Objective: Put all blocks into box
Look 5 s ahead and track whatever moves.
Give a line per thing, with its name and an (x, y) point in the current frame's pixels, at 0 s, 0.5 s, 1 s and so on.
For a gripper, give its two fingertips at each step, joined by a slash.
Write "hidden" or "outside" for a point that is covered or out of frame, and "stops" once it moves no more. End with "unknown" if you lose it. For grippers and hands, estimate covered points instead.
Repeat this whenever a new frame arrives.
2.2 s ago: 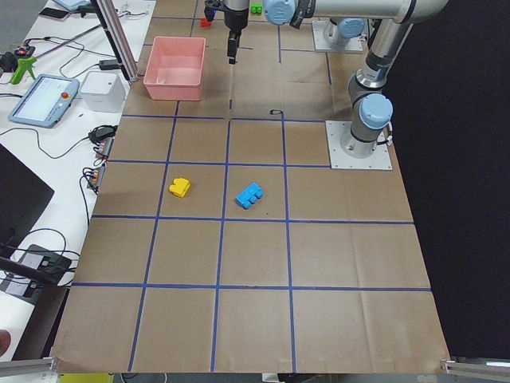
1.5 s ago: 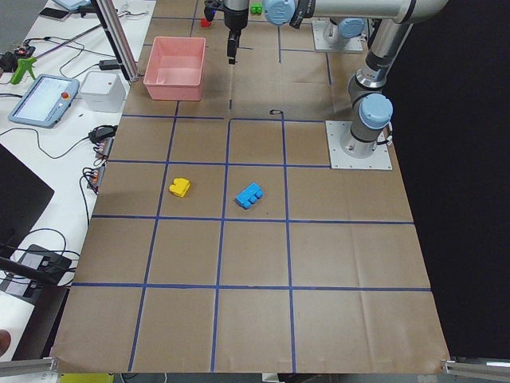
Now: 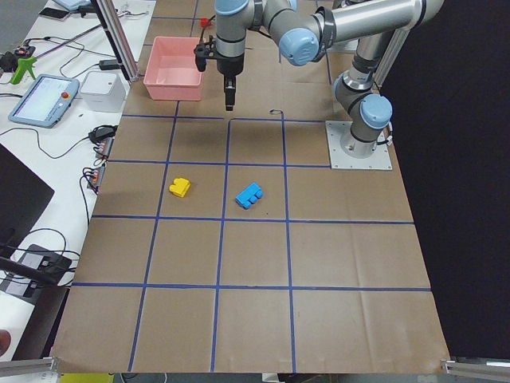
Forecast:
robot's left gripper: (230, 111)/(230, 92) (251, 153)/(243, 131) (263, 163)/(247, 144) (269, 165)/(246, 151) (272, 176)/(251, 163) (267, 193)/(248, 180) (261, 203)/(243, 191) (259, 208)/(242, 196) stops
robot's right gripper: outside outside outside outside outside outside (252, 5)/outside (256, 8)/outside (257, 12)/(256, 3) stops

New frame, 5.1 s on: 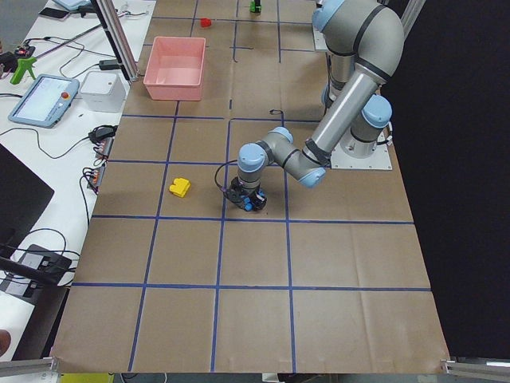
blue block: (252, 199) (250, 198) (241, 188) (222, 162) (208, 138) (207, 116) (202, 94) (187, 71) (181, 66) (180, 74) (180, 82)
green block: (255, 7) hidden hidden hidden (194, 25) (187, 55) (182, 76) stops
robot's left gripper: (255, 207)/(241, 197) (251, 205)/(240, 196) (244, 200)/(233, 190) (219, 183)/(211, 169) (204, 146)/(203, 133) (203, 124)/(204, 112) (197, 103)/(200, 91) (178, 75)/(182, 64) (174, 74)/(178, 64) (170, 73)/(175, 60) (165, 69)/(170, 53)
robot's right gripper: (257, 11)/(256, 6) outside outside (220, 3)/outside (198, 32)/(192, 27) (185, 39)/(177, 31) (182, 30)/(173, 19) (196, 9)/outside (201, 5)/outside (206, 20)/(206, 10) (208, 26)/(208, 18)

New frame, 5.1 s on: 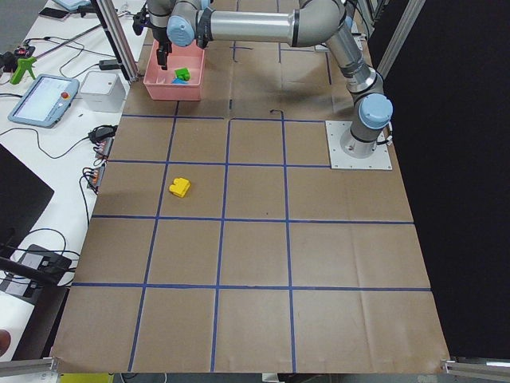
red block: hidden hidden hidden (187, 10) (181, 40) (178, 54) (176, 57) stops
robot's left gripper: (165, 70)/(169, 55) (165, 108)/(170, 90) (166, 148)/(175, 127) (162, 159)/(184, 145) (164, 164)/(189, 162) (167, 170)/(190, 174) (166, 180)/(187, 184) (168, 183)/(189, 186) (174, 185)/(194, 188) (173, 183)/(193, 187) (176, 183)/(190, 186)
robot's right gripper: (208, 27)/(208, 19) (208, 25)/(208, 21) (199, 11)/(199, 7) (190, 11)/(189, 7) (188, 50)/(186, 45) (179, 59)/(178, 54) (177, 54)/(175, 45) (179, 52)/(175, 37) (203, 29)/(199, 16) (230, 6)/outside (238, 8)/outside

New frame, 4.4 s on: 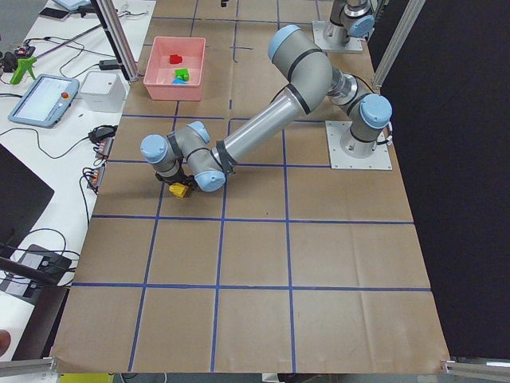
yellow block: (179, 188) (180, 188) (179, 188) (177, 188) (175, 188) (176, 168) (179, 135) (181, 103) (182, 89) (182, 77) hidden
robot's left gripper: (173, 184)/(193, 188) (175, 183)/(190, 186) (174, 183)/(184, 185) (174, 183)/(175, 183) (173, 182)/(174, 182) (173, 172)/(174, 172) (176, 138)/(177, 138) (175, 103)/(176, 102) (178, 68)/(179, 68) (178, 64)/(178, 63) (171, 71)/(174, 65)
robot's right gripper: (225, 7)/outside (238, 10)/outside (239, 0)/outside outside outside outside outside stops

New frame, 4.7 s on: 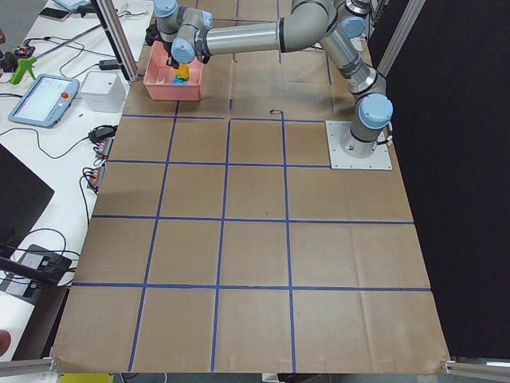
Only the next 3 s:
robot's left gripper: (176, 68)/(177, 67) (167, 71)/(172, 58) (171, 73)/(175, 56) (203, 79)/(205, 63) (222, 72)/(224, 55) stops

